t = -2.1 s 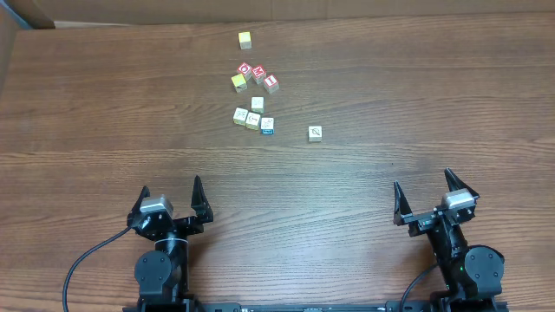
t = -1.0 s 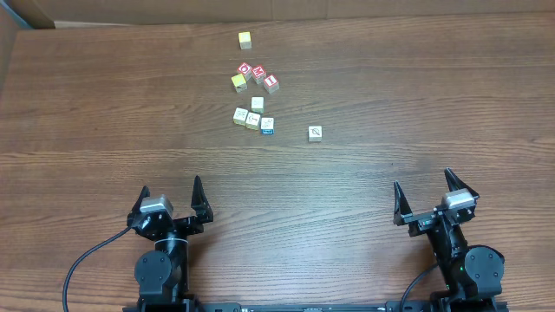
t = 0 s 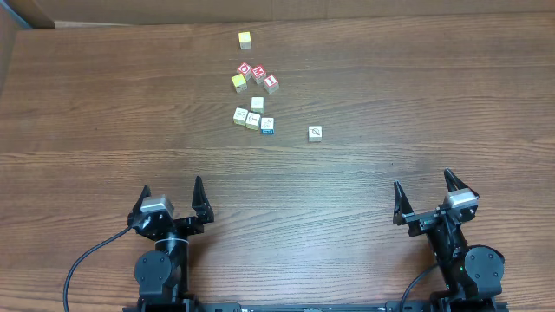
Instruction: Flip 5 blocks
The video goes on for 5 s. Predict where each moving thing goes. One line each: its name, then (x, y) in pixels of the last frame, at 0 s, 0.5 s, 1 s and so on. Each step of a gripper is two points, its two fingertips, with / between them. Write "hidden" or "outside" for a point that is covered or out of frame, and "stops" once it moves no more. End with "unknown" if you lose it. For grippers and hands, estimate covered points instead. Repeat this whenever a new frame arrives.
white wooden picture block: (315, 133) (315, 133) (315, 133) (315, 133) (315, 133) (315, 133) (315, 133) (316, 133) (308, 147) (291, 175) hidden
robot's left gripper: (147, 189)/(191, 180) (157, 185)/(204, 184) (119, 199)/(181, 213) (93, 112)/(169, 129) (185, 61)/(228, 54) (217, 92)/(217, 92) (185, 108)/(225, 99) stops
robot's right gripper: (397, 181)/(443, 170) (398, 181)/(443, 169) (449, 194)/(512, 176) (455, 89)/(522, 80) (369, 47)/(409, 50) (336, 84)/(346, 86) (306, 125)/(328, 126) (314, 142)/(323, 143) (302, 152)/(313, 153) (278, 179)/(303, 178) (271, 172)/(311, 172)

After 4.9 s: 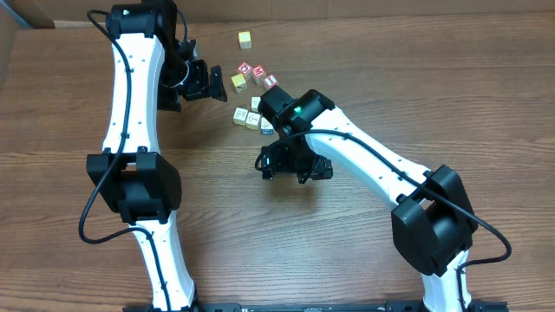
white wooden picture block: hidden hidden hidden hidden hidden (270, 194) (262, 206) hidden hidden hidden hidden
robot's right gripper: (272, 176)/(313, 176) (278, 158)/(301, 158) (289, 154)/(302, 154) (296, 155)/(302, 155) (278, 160)/(285, 160) (267, 184)/(293, 185) (255, 193)/(276, 192) (261, 208)/(275, 206) (283, 189)/(296, 188) (278, 190)/(293, 190) (278, 191)/(292, 190)

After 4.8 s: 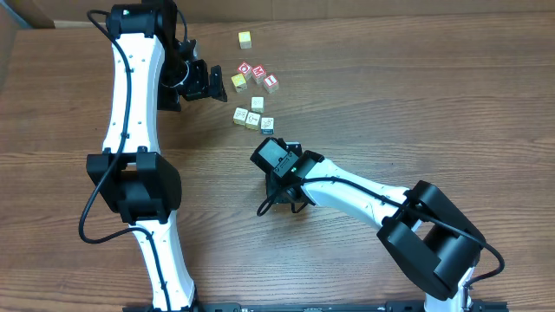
block with blue letter P: (267, 126) (267, 126) (267, 126) (267, 126) (267, 126) hidden (323, 160) (312, 187) (322, 200) hidden hidden
robot's right gripper: (276, 191)/(294, 190) (276, 189)/(292, 188) (268, 183)/(301, 181) (261, 96)/(296, 101) (263, 118)/(285, 120) (281, 123)/(291, 124) (316, 143)/(328, 144) (301, 176)/(319, 177) (294, 183)/(335, 184) (320, 208)/(341, 209) (314, 199)/(328, 201)

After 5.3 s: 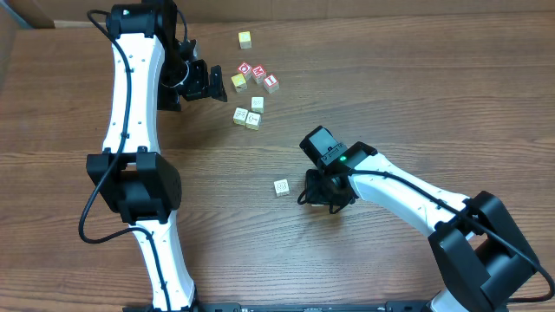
block with blue letter P: (318, 198) hidden hidden hidden hidden hidden hidden (303, 181) stops
robot's right gripper: (312, 196)/(327, 198) (314, 198)/(326, 199) (306, 187)/(318, 188) (302, 180)/(313, 181) (301, 178)/(312, 179) (299, 176)/(311, 177) (298, 175)/(310, 176) (297, 173)/(309, 174) stops

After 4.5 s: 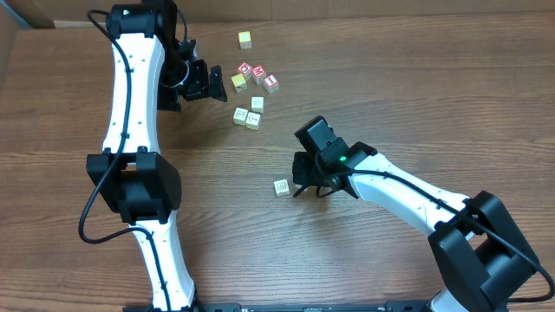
robot's right gripper: (295, 171)/(307, 172) (295, 170)/(306, 171) (294, 170)/(306, 171) (293, 169)/(305, 171) (290, 169)/(309, 171) (276, 147)/(304, 149) (299, 141)/(327, 146) (310, 172)/(318, 174) (308, 161)/(310, 161) (302, 170)/(302, 170) (303, 165)/(303, 165)

